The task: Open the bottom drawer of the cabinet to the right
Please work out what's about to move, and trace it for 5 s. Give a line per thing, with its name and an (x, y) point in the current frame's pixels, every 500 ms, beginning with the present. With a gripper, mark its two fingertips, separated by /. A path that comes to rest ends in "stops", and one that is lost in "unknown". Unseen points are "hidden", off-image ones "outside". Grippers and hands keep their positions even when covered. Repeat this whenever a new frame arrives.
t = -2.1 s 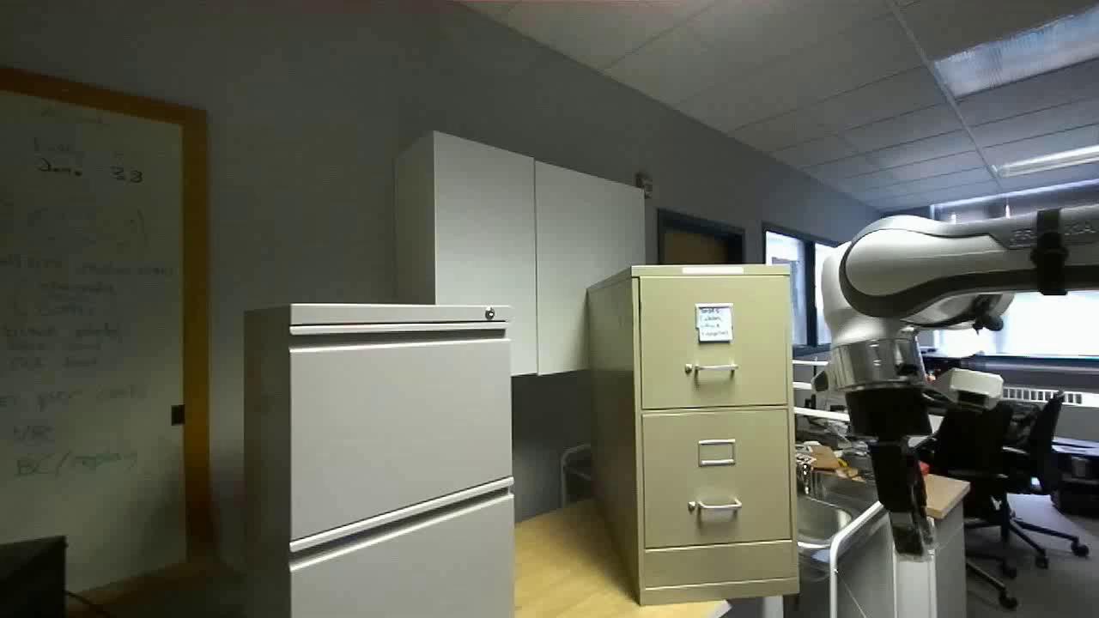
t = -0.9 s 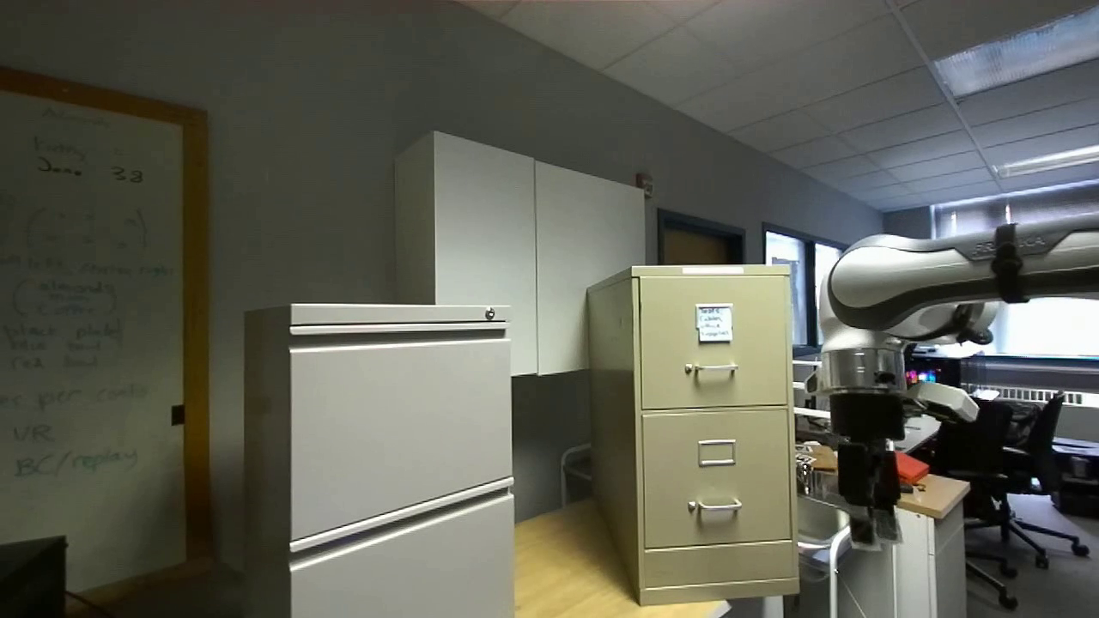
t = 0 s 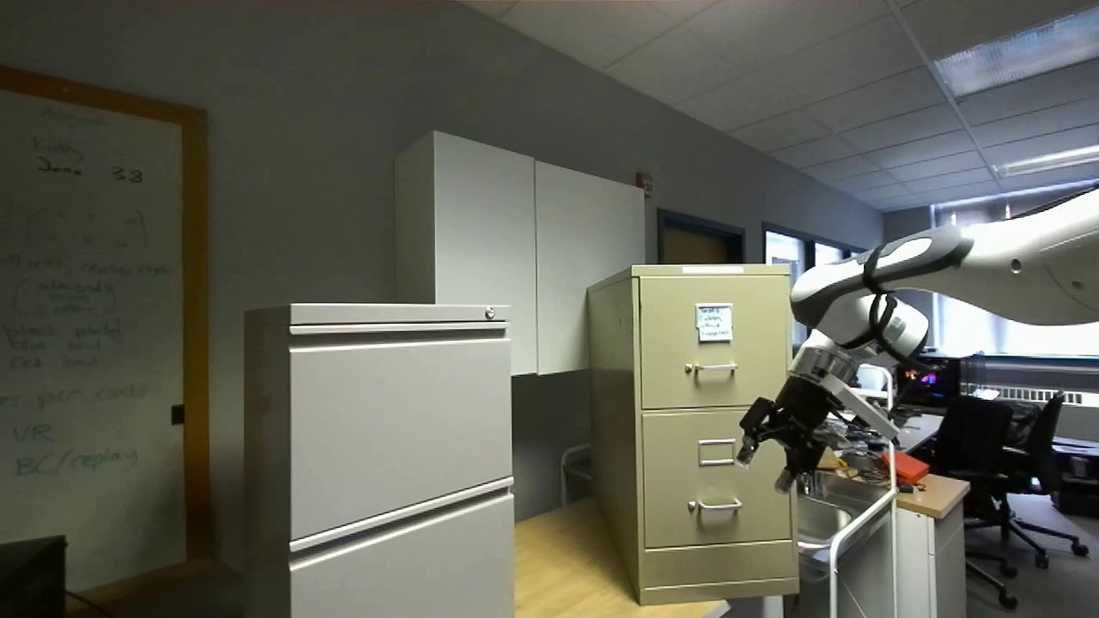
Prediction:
gripper: (780, 490)/(744, 464) (778, 479)/(743, 444) (774, 474)/(740, 440) (732, 478)/(701, 446) (751, 558)/(713, 523) (761, 525)/(727, 492) (752, 520)/(718, 490) (754, 537)/(719, 509) (767, 522)/(735, 493) (765, 522)/(734, 493) (749, 524)/(713, 500)

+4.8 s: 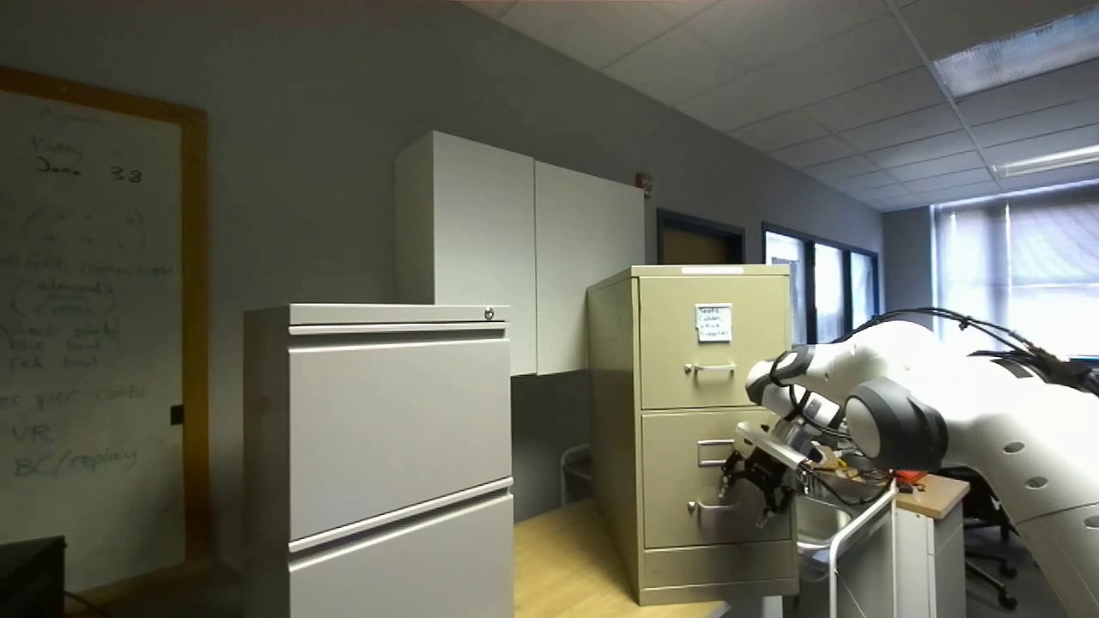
gripper: (758, 523)/(724, 497) (749, 526)/(713, 502) (752, 531)/(716, 506) (754, 531)/(720, 506) (767, 530)/(734, 505) (768, 530)/(739, 501) (798, 537)/(772, 502) (793, 557)/(766, 516) (802, 565)/(784, 524) (799, 547)/(800, 510) (775, 492)/(782, 456)

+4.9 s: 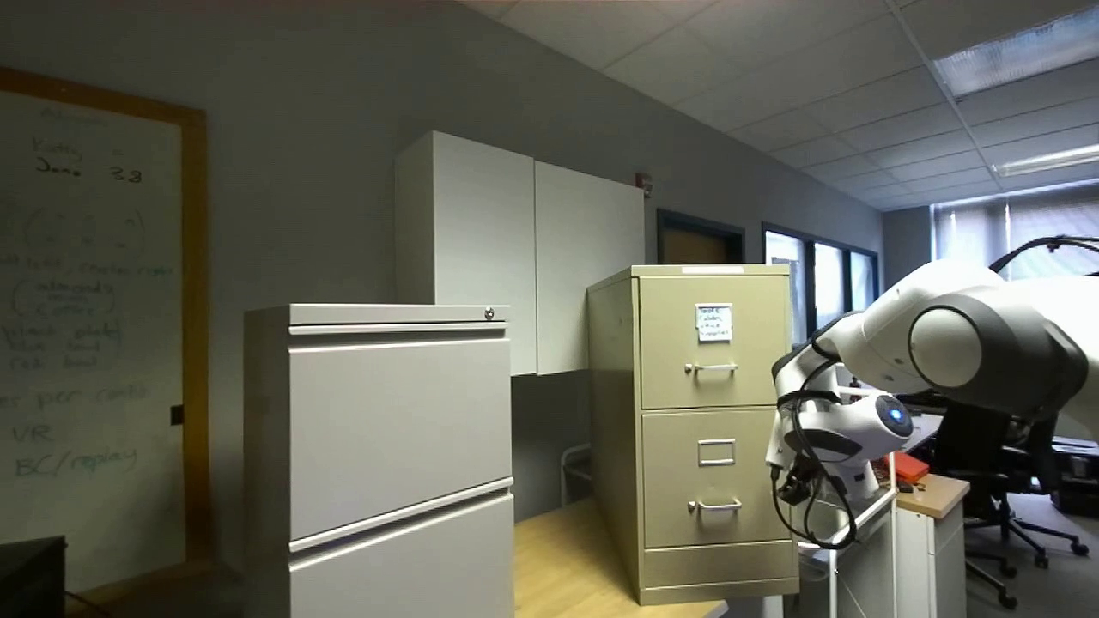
gripper: (778, 495)/(785, 459) (763, 510)/(767, 473) (745, 510)/(746, 472) (728, 514)/(726, 476) (732, 515)/(727, 482) (731, 513)/(728, 495) (732, 512)/(729, 501) (724, 519)/(723, 516) (721, 519)/(721, 517) (727, 525)/(726, 522) (737, 536)/(736, 534)

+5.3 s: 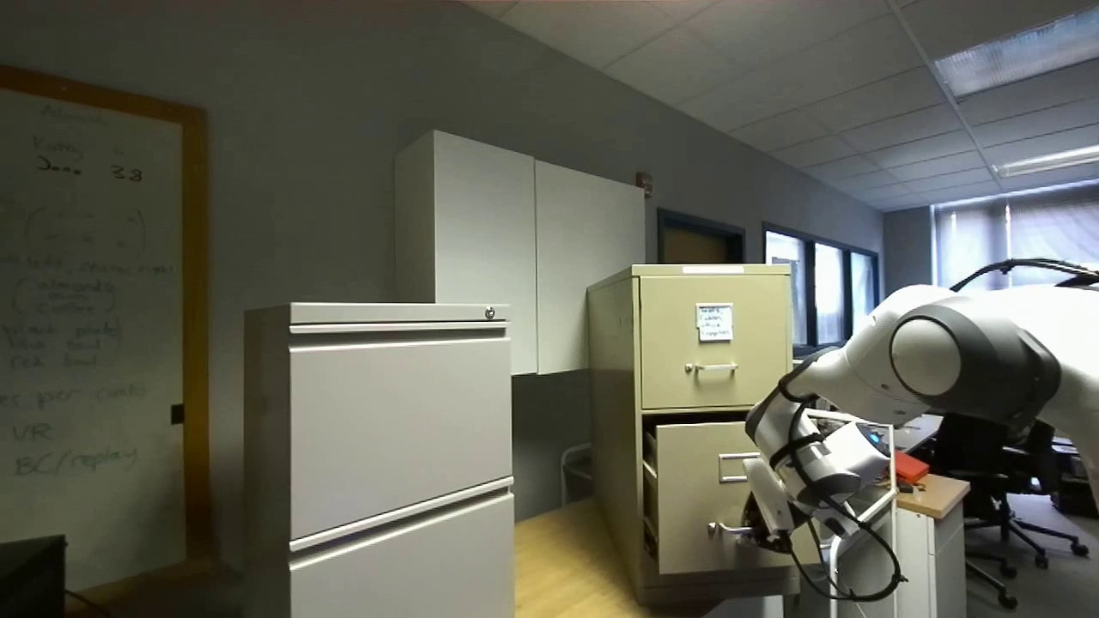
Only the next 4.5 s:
beige filing cabinet drawer: (733, 496) (741, 506) (749, 513) (756, 520) (761, 526) (766, 530) stops
gripper: (743, 543)/(742, 540) (755, 555)/(754, 552) (766, 568)/(765, 564) (780, 583)/(779, 579) (792, 596)/(791, 592) outside/(789, 597) outside/(790, 597) outside/(806, 598) outside/(810, 599) outside/(818, 588)

